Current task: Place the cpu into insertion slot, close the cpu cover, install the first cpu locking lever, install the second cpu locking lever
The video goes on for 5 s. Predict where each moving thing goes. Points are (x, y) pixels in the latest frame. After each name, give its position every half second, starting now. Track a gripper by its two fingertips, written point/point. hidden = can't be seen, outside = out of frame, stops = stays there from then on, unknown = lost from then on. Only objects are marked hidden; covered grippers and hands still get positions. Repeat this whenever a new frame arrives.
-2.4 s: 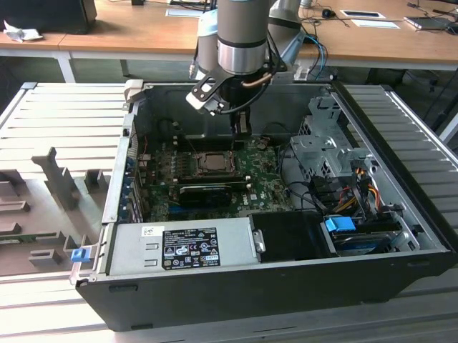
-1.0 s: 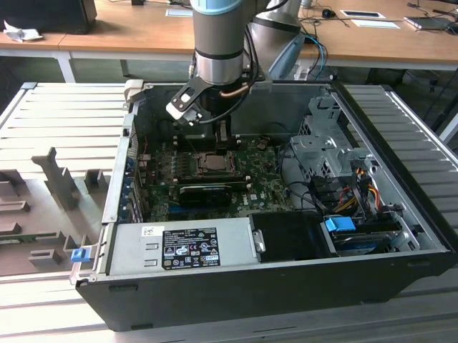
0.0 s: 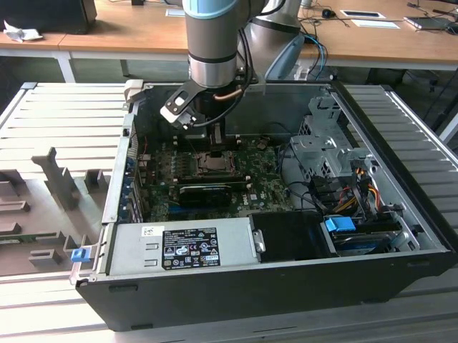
gripper: (219, 164)/(219, 163) (219, 164)/(219, 163) (218, 163)/(218, 163) (218, 162)/(218, 162) (219, 161)/(219, 161) (219, 156)/(219, 156) (219, 154)/(219, 154) stops

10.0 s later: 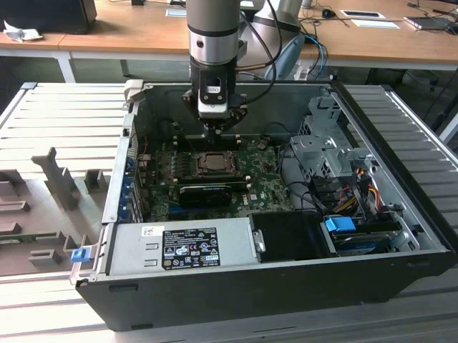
gripper: (217, 147)/(217, 147) (217, 147)/(216, 147) (216, 147)/(216, 147) (216, 147)/(215, 147) (215, 147)/(215, 147) (215, 147)/(214, 147) (214, 147)/(214, 147) (213, 147)/(213, 147) (210, 147)/(210, 147) (204, 148)/(204, 148) (197, 149)/(197, 149)

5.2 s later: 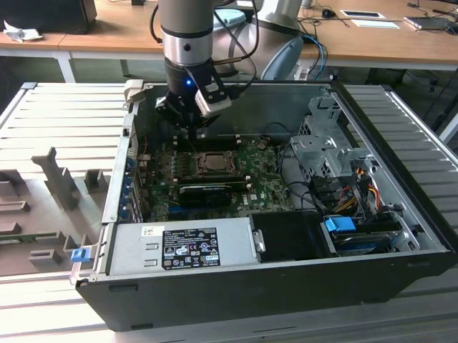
gripper: (195, 149)/(195, 149) (194, 149)/(194, 149) (194, 149)/(194, 149) (193, 149)/(193, 149) (192, 149)/(192, 149) (188, 149)/(187, 149) (182, 149)/(182, 150) (181, 150)/(181, 150) (180, 149)/(180, 149) (179, 147)/(179, 147) (178, 145)/(178, 145)

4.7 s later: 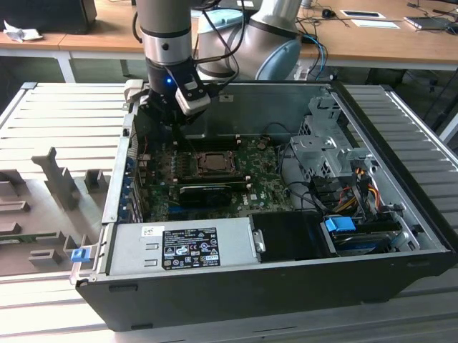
metal cpu locking lever: (188, 141) (188, 141) (188, 141) (189, 141) (193, 141) (197, 140) (203, 142) (209, 145) stops
gripper: (179, 146)/(178, 146) (178, 145)/(178, 145) (179, 144)/(178, 144) (182, 144)/(181, 144) (188, 143)/(187, 143) (194, 143)/(194, 143) (199, 143)/(198, 143) (201, 142)/(201, 142) stops

